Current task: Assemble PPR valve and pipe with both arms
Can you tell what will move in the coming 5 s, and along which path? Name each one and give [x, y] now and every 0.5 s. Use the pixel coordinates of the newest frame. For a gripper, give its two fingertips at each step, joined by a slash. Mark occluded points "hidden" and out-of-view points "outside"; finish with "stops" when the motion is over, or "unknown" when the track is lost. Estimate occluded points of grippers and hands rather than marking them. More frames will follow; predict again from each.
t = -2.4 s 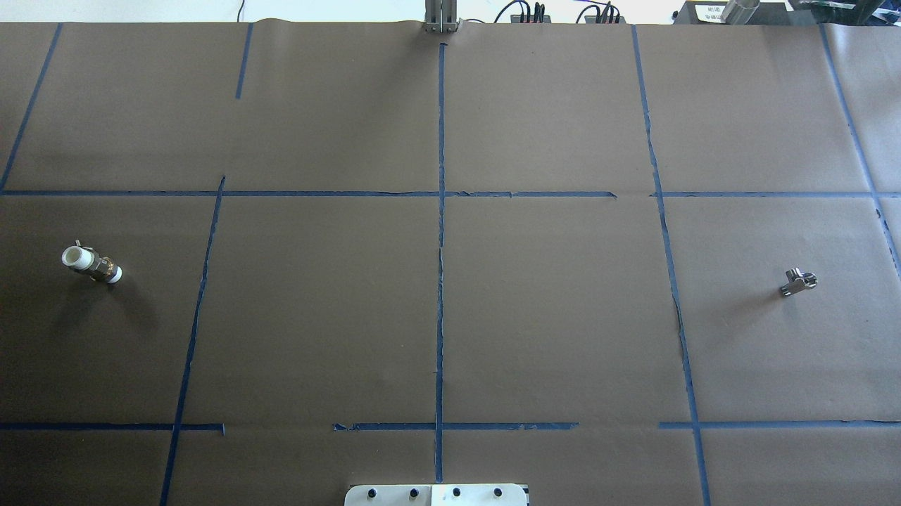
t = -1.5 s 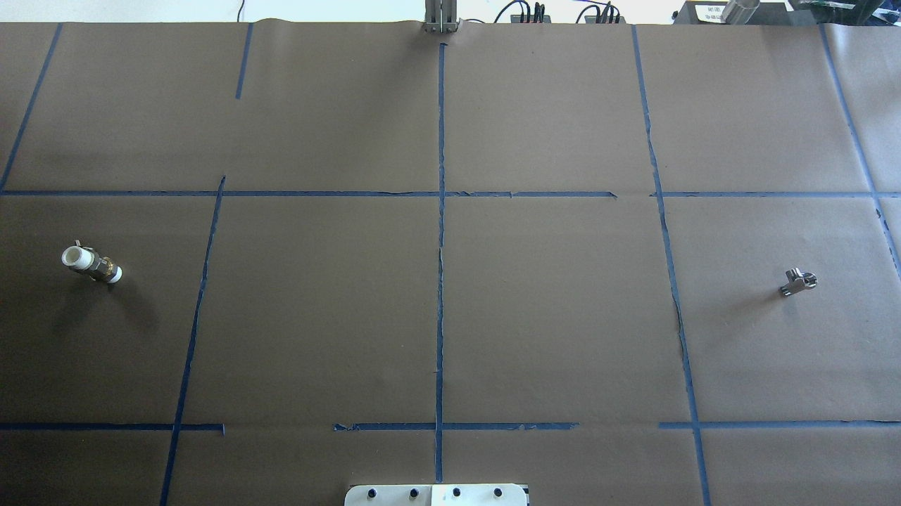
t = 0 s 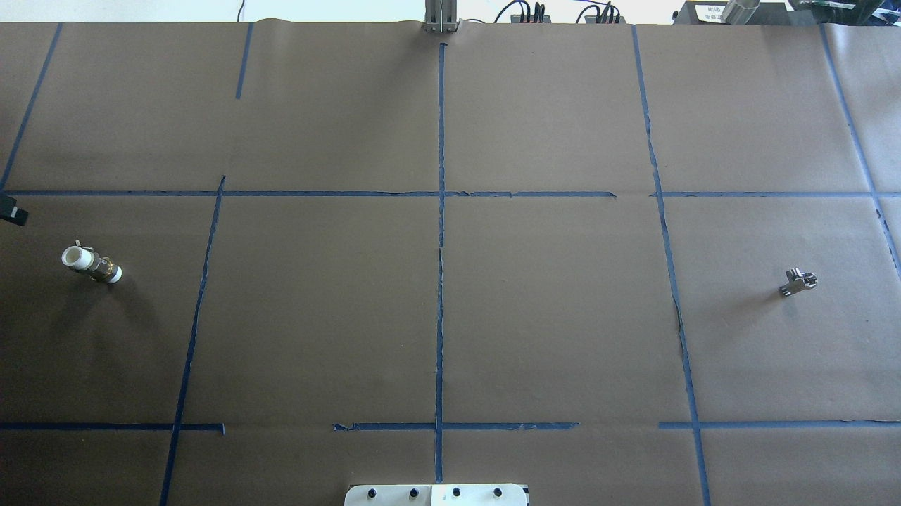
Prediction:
white PPR valve with brass body: [92, 264] [92, 264] [92, 264] [92, 264] [92, 264] [90, 265] [99, 260] [118, 245] [219, 240] [353, 235] [405, 244]
robot's left gripper: outside/[27, 220] [37, 235]/[90, 236] [58, 247]/[111, 247] [68, 252]/[110, 253] [71, 255]/[107, 255] [75, 260]/[96, 260] [74, 259]/[95, 259] [92, 241]/[114, 241] [199, 226]/[223, 224] [350, 231]/[373, 225] [417, 245]/[438, 238]

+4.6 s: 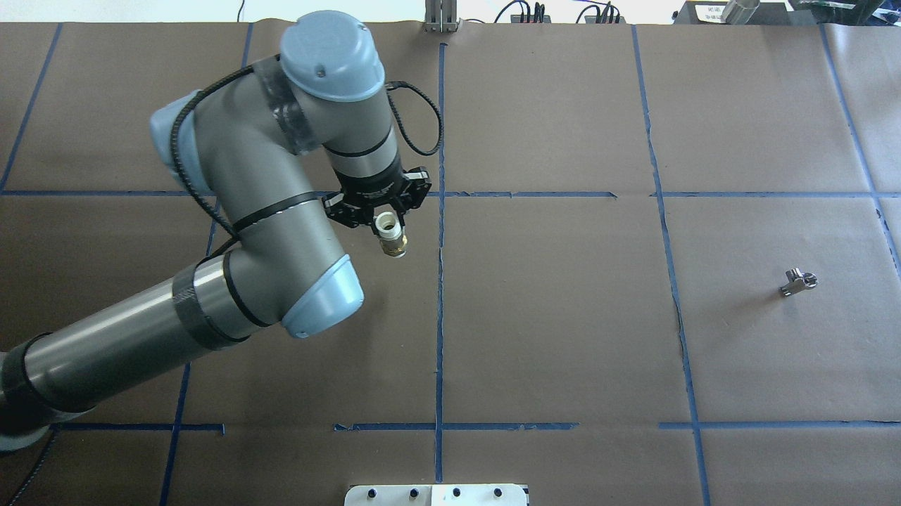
white PPR valve with brass body: [390, 233] [410, 249] [430, 264] [438, 270] stops
robot's left gripper: [377, 230]/[399, 223] [424, 253]/[445, 246] [432, 265]/[452, 259] [415, 267]/[463, 252] [404, 255]/[459, 239] [269, 227]/[329, 226] [61, 196]/[119, 214] outside outside stops
robot's right gripper: outside outside outside outside outside outside outside [873, 214]/outside [801, 240]/[851, 231] [788, 279]/[836, 267] [784, 291]/[829, 279]

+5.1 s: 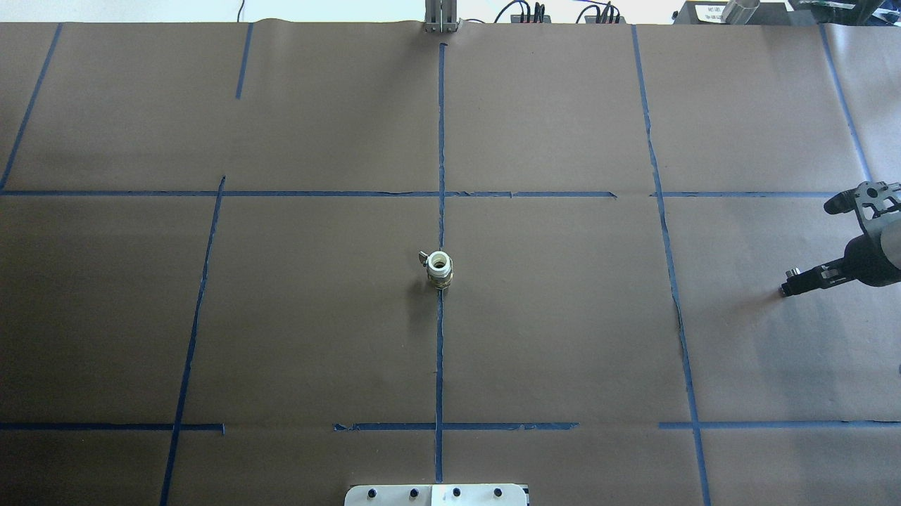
chrome tee pipe fitting: [798, 282] [796, 280] [795, 277] [793, 274] [710, 254] [619, 232] [517, 224] [450, 229] [438, 239] [438, 249] [438, 257]
robot's right gripper: [783, 292]/[827, 279] [778, 288]/[820, 275] [787, 282]/[801, 278] [781, 276]/[794, 272] [733, 239]/[747, 235] [631, 212]/[648, 212] [506, 218]/[523, 225] [438, 216]/[453, 226] [434, 225]/[448, 235] [434, 245]/[448, 255] [434, 251]/[448, 260]

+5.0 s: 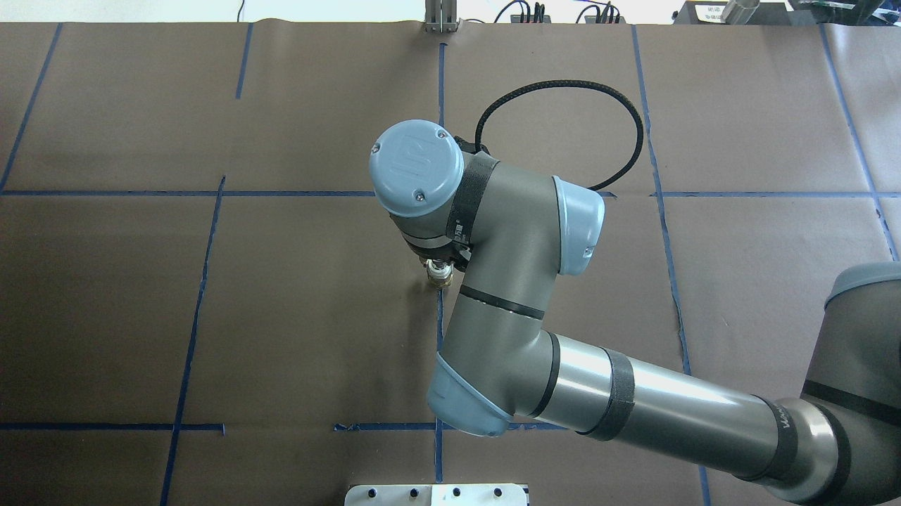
robot's right gripper: [434, 250]/[448, 260] [435, 252]/[449, 262] [438, 259]/[452, 268] [435, 259]/[452, 269] [423, 250]/[466, 277] [430, 221]/[482, 248] [536, 159]/[594, 171] [722, 124]/[780, 118] outside outside outside

